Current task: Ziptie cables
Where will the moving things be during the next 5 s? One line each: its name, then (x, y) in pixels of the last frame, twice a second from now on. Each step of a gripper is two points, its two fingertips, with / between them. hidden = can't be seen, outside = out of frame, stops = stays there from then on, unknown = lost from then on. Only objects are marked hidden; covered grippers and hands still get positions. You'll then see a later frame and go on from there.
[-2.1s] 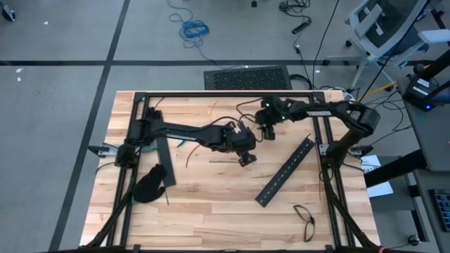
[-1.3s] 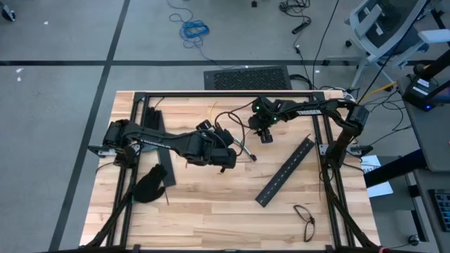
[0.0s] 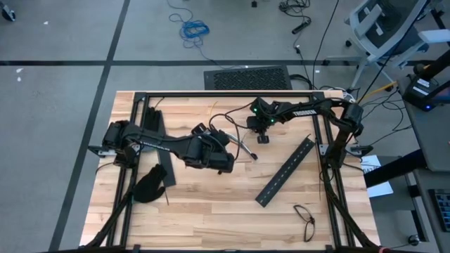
black zip tie: (252, 131) (257, 136) (257, 141) (257, 139) (256, 138) (255, 137) (254, 137) (253, 137) (252, 135) stops
robot's left gripper: (219, 135)/(220, 137) (222, 141)/(224, 142) (236, 139)/(237, 141) (235, 139)/(238, 144) (239, 143)/(242, 146) (243, 141)/(246, 144) (236, 132)/(238, 135) (237, 142)/(239, 145) (237, 153)/(240, 156) (242, 139)/(246, 141) (247, 141)/(251, 142)
robot's right gripper: (254, 130)/(254, 130) (254, 137)/(254, 137) (253, 142)/(253, 142) (253, 140)/(253, 140) (253, 141)/(253, 141) (251, 140)/(251, 140) (250, 139)/(250, 139) (251, 139)/(251, 139) (250, 136)/(250, 136) (248, 132)/(248, 132) (247, 132)/(247, 132)

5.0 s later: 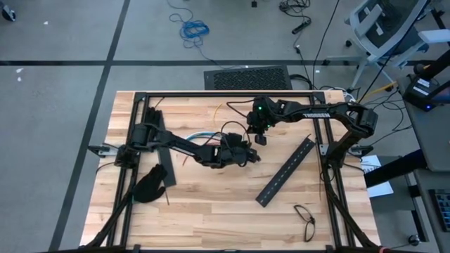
black zip tie: (250, 132) (249, 132) (249, 131) (248, 131) (248, 131) (247, 131) (247, 130) (246, 129) (245, 129) (244, 128) (242, 126)
robot's left gripper: (247, 141)/(251, 142) (240, 144)/(244, 145) (237, 143)/(241, 145) (236, 138)/(240, 140) (238, 137)/(242, 139) (239, 137)/(243, 139) (238, 136)/(242, 138) (238, 135)/(242, 136) (239, 137)/(242, 137) (242, 139)/(242, 139) (245, 136)/(245, 136)
robot's right gripper: (247, 132)/(247, 132) (246, 131)/(246, 131) (246, 131)/(246, 131) (246, 131)/(246, 131) (245, 130)/(245, 130) (245, 130)/(245, 130) (244, 130)/(244, 130) (244, 128)/(244, 128) (242, 126)/(242, 126) (242, 126)/(242, 126) (239, 123)/(239, 123)

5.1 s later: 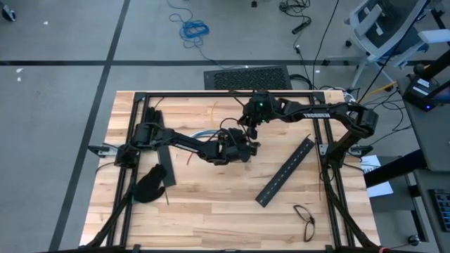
black zip tie: (242, 125) (242, 125) (243, 126) (244, 127) (245, 128) (245, 128) (243, 124) (240, 122) (236, 123) (258, 126) (268, 136)
robot's left gripper: (246, 135)/(246, 135) (245, 134)/(245, 134) (244, 137)/(244, 137) (249, 143)/(249, 143) (248, 143)/(248, 143) (248, 144)/(248, 144) (256, 155)/(256, 155) (242, 157)/(242, 157) (241, 156)/(241, 156) (253, 141)/(253, 141) (257, 146)/(260, 147)
robot's right gripper: (238, 122)/(238, 122) (237, 120)/(237, 120) (236, 118)/(236, 118) (241, 124)/(241, 124) (240, 122)/(240, 122) (240, 123)/(240, 123) (250, 131)/(250, 131) (230, 106)/(231, 105) (229, 96)/(230, 93) (239, 76)/(242, 70) (246, 89)/(249, 83)

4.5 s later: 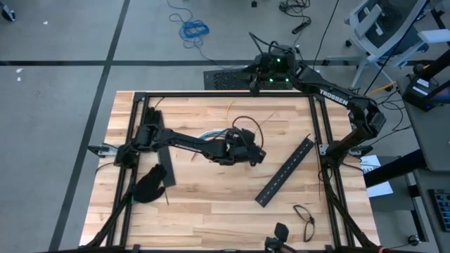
black zip tie: (259, 126) (269, 137) (272, 140) (272, 140) (272, 140) (270, 139) (268, 137) (263, 132) (261, 120) (255, 118) (245, 126)
robot's left gripper: (254, 140)/(255, 140) (257, 147)/(259, 148) (225, 135)/(228, 137) (241, 146)/(242, 147) (239, 133)/(240, 134) (235, 132)/(235, 134) (236, 137)/(236, 139) (240, 138)/(240, 139) (243, 132)/(243, 133) (230, 138)/(231, 138) (237, 148)/(238, 149)
robot's right gripper: (240, 77)/(243, 71) (247, 91)/(250, 84) (270, 102)/(274, 97) (268, 138)/(273, 137) (269, 150)/(275, 148) (261, 147)/(267, 149) (262, 144)/(265, 145) (258, 144)/(258, 144) (254, 129)/(254, 129) (253, 125)/(253, 125) (242, 138)/(242, 138)

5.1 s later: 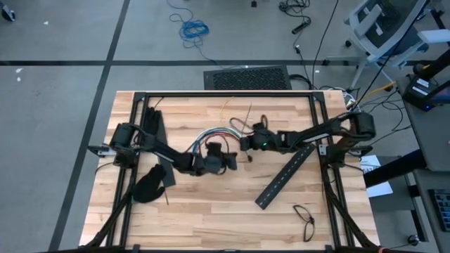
black zip tie: (244, 127) (233, 134) (232, 134) (234, 132) stops
robot's left gripper: (237, 153)/(238, 153) (231, 168)/(233, 170) (231, 157)/(236, 162) (229, 153)/(235, 157) (236, 151)/(240, 157) (237, 152)/(240, 156) stops
robot's right gripper: (240, 140)/(240, 140) (231, 146)/(231, 146) (235, 149)/(235, 149) (234, 146)/(234, 146) stops

